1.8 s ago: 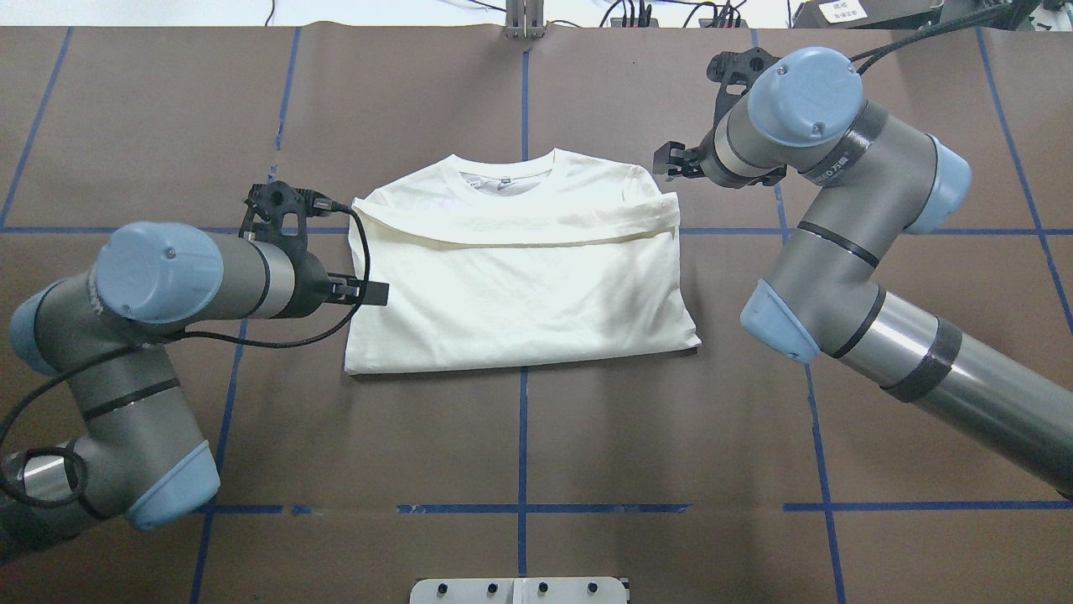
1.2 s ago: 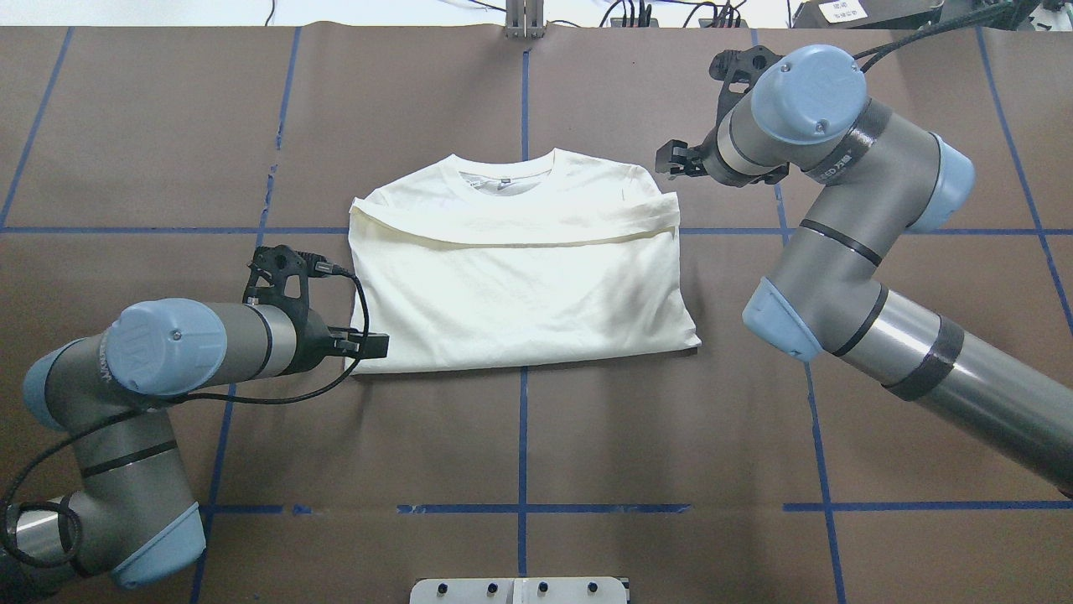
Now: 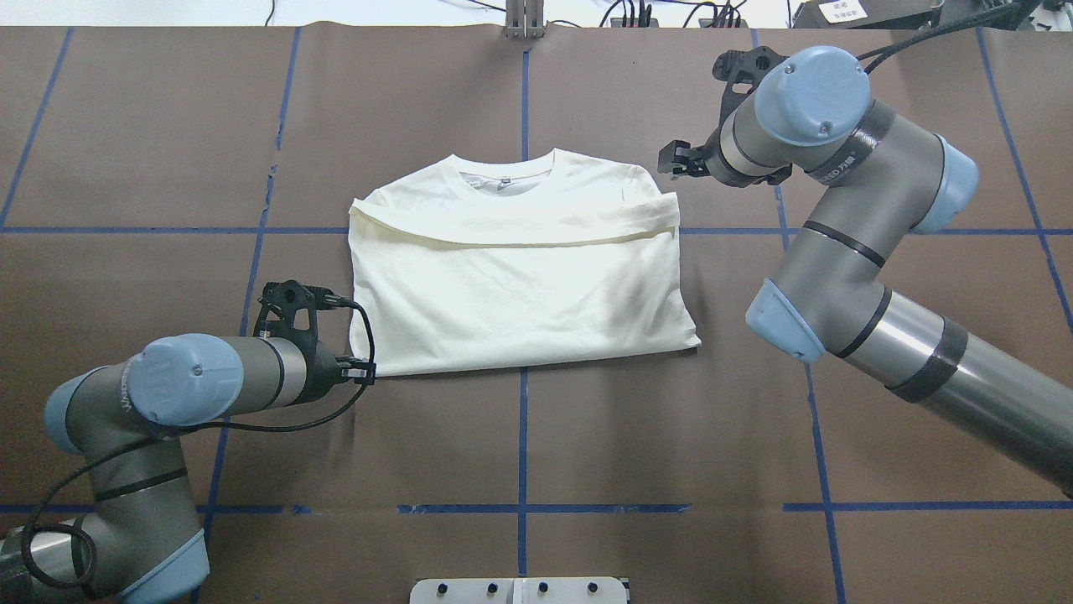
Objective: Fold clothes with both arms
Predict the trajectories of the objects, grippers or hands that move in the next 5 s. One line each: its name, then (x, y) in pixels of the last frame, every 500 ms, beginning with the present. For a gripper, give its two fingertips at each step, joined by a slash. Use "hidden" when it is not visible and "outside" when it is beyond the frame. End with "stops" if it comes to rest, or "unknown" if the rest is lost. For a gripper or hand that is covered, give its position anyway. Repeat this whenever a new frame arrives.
cream T-shirt: (521, 268) (514, 259) (489, 245) (478, 225) (471, 208) (471, 208) (471, 208) (471, 208) (471, 208) (471, 209) (476, 218)
robot's left gripper: (362, 365)/(365, 365) (345, 330)/(346, 331) (303, 190)/(304, 191) (348, 103)/(349, 103) (319, 82)/(345, 89) (284, 87)/(337, 103) stops
robot's right gripper: (674, 175)/(736, 181) (673, 175)/(736, 182) (672, 175)/(735, 182) (668, 173)/(731, 180) (633, 194)/(695, 207) (597, 239)/(641, 259) (588, 251)/(625, 269) (586, 252)/(621, 269) (585, 262)/(615, 276) (595, 267)/(599, 269) (597, 289)/(599, 289)

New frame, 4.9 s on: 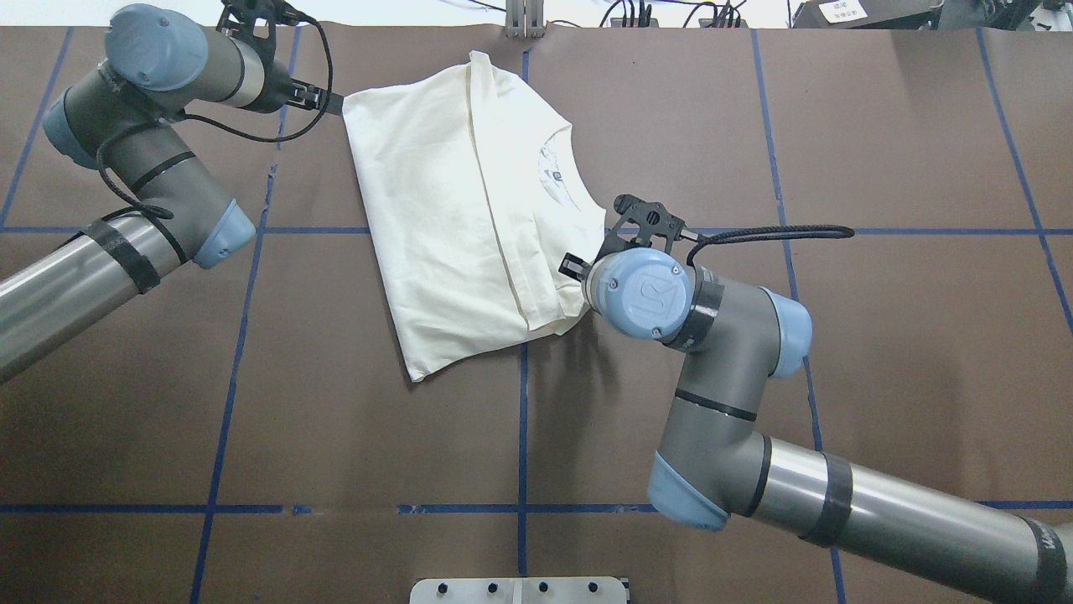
cream T-shirt: (473, 215) (494, 238) (508, 253) stops
robot's right gripper: (596, 279)/(598, 280) (615, 346)/(619, 348) (600, 350)/(644, 353) (558, 357)/(623, 339) (536, 367)/(593, 336) (533, 380)/(581, 347) (532, 393)/(578, 360) (538, 389)/(574, 363) (546, 371)/(569, 355) (548, 373)/(565, 361) (540, 386)/(564, 368)

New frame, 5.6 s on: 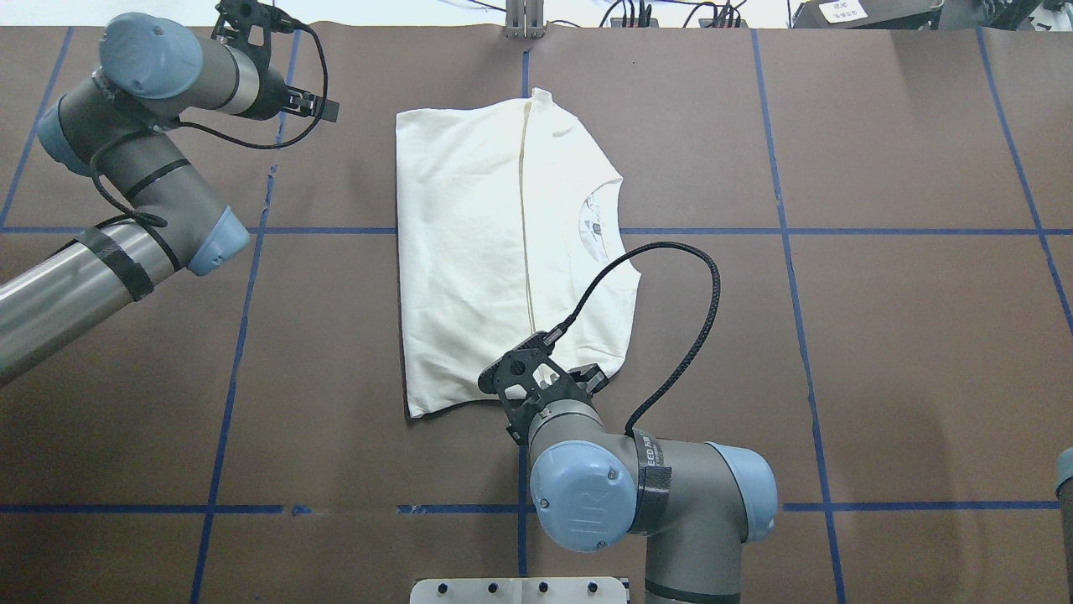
robot's left gripper: (281, 100)/(334, 115) (282, 100)/(335, 115) (284, 102)/(337, 118) (288, 106)/(340, 121) (294, 111)/(346, 125) (295, 111)/(347, 125) (297, 112)/(349, 127) (298, 115)/(350, 129) (298, 117)/(349, 131) (314, 137)/(366, 147) (360, 226)/(412, 224)
robot's right gripper: (546, 387)/(554, 381) (550, 383)/(550, 382) (584, 378)/(584, 378) (626, 385)/(626, 385) (615, 381)/(649, 370) (590, 333)/(653, 315) (567, 303)/(627, 287) (576, 308)/(634, 290) (625, 276)/(681, 253) (640, 253)/(700, 237) (644, 260)/(702, 267)

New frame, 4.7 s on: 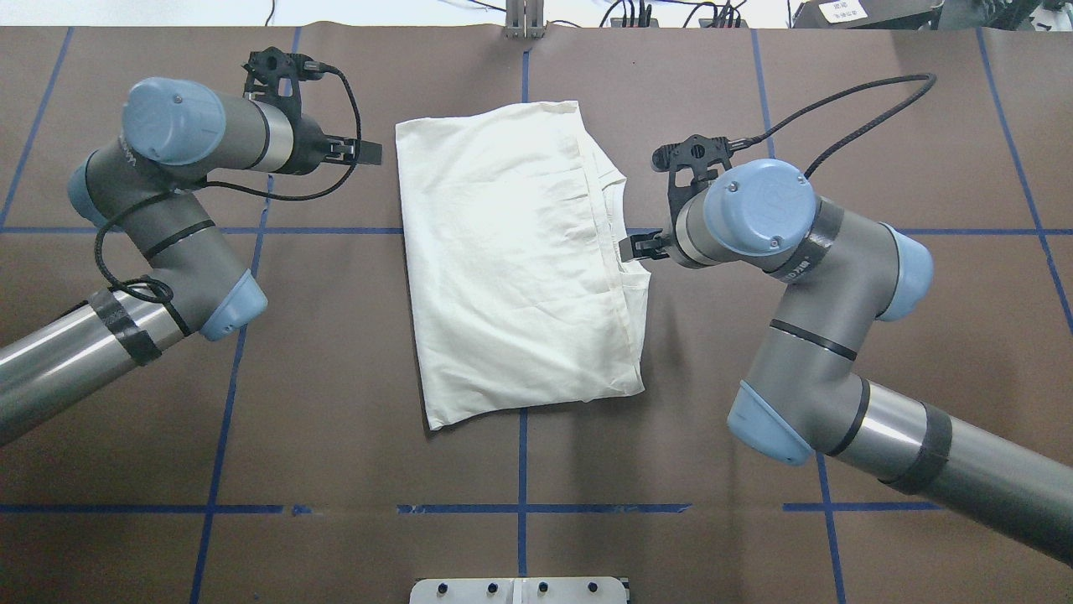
robot's left gripper: (329, 156)/(381, 162) (370, 267)/(422, 260) (405, 368)/(452, 346) (415, 393)/(451, 371) (425, 411)/(461, 389) (433, 416)/(466, 397) (450, 407)/(456, 403) (454, 405)/(456, 404) stops
robot's right gripper: (637, 253)/(699, 243) (646, 259)/(701, 275) (649, 255)/(701, 280) (652, 254)/(704, 279) (653, 254)/(705, 279) (654, 254)/(706, 279) (654, 255)/(706, 280) (626, 260)/(676, 290) (591, 304)/(642, 334) (604, 328)/(650, 352) (608, 335)/(648, 355)

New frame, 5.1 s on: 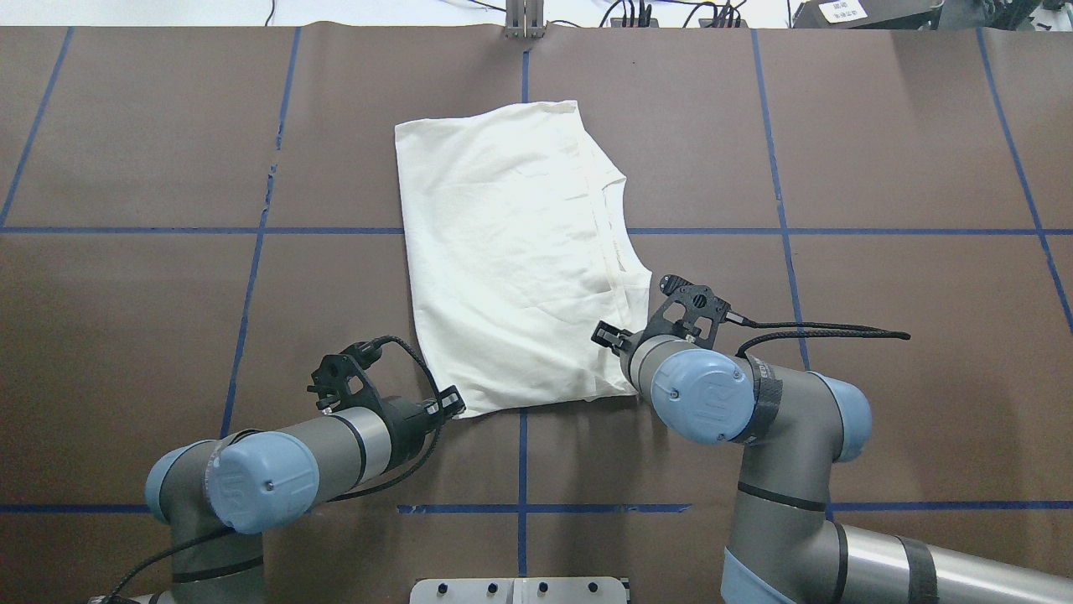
cream T-shirt: (518, 263) (518, 263) (516, 273) (513, 299) (513, 325) (513, 350) (514, 347) (515, 341) stops
robot's left gripper: (458, 404)/(461, 403) (459, 404)/(461, 403) (461, 404)/(463, 403) (450, 417)/(453, 415) (421, 434)/(424, 432) (436, 362)/(439, 361) (434, 309)/(437, 308) (432, 301)/(435, 300) (429, 303)/(432, 302) (398, 280)/(441, 272) (370, 251)/(434, 247)
robot's right gripper: (608, 335)/(648, 355) (619, 340)/(628, 345) (621, 335)/(623, 337) (626, 369)/(628, 371) (644, 416)/(647, 418) (613, 352)/(616, 353) (601, 301)/(603, 303) (595, 295)/(597, 296) (592, 285)/(607, 294) (577, 259)/(621, 278) (543, 279)/(606, 300)

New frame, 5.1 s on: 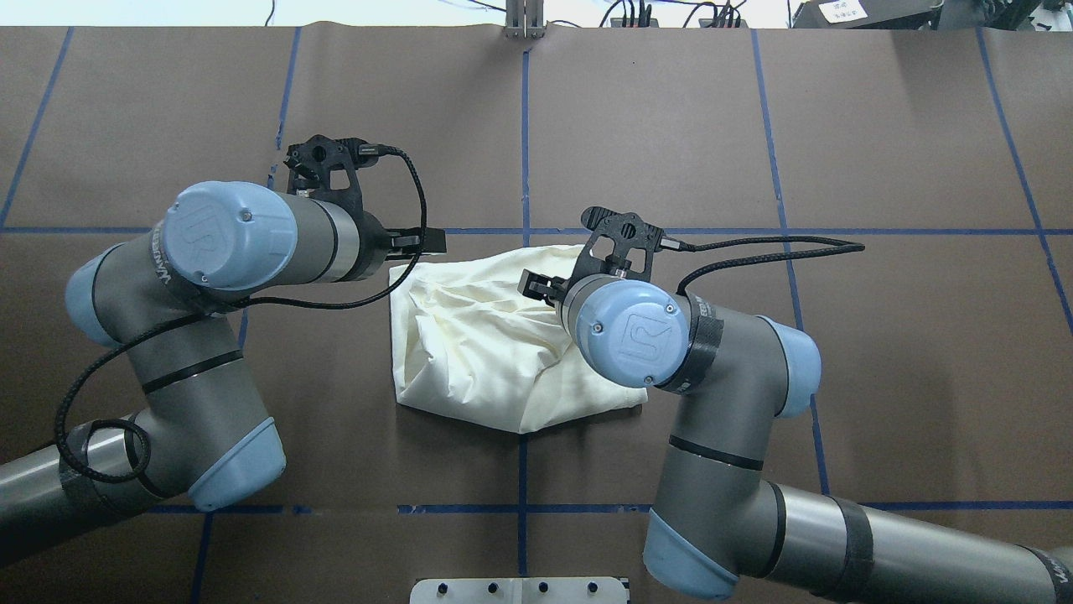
cream T-shirt: (516, 337) (517, 337) (518, 336) (522, 328) (528, 320) stops
robot's left gripper: (370, 251)/(434, 246) (369, 251)/(434, 247) (369, 253)/(433, 248) (370, 256)/(434, 251) (374, 258)/(438, 254) (399, 310)/(456, 313) (430, 348)/(479, 372) (432, 333)/(477, 368) (444, 336)/(487, 370) (452, 339)/(495, 373) (450, 357)/(490, 393)
robot's right gripper: (542, 284)/(604, 304) (549, 293)/(593, 307) (564, 286)/(581, 292) (585, 261)/(587, 262) (584, 223)/(605, 229) (585, 179)/(647, 193) (593, 173)/(655, 186) (596, 173)/(658, 187) (600, 174)/(663, 187) (606, 176)/(668, 190) (609, 177)/(671, 190)

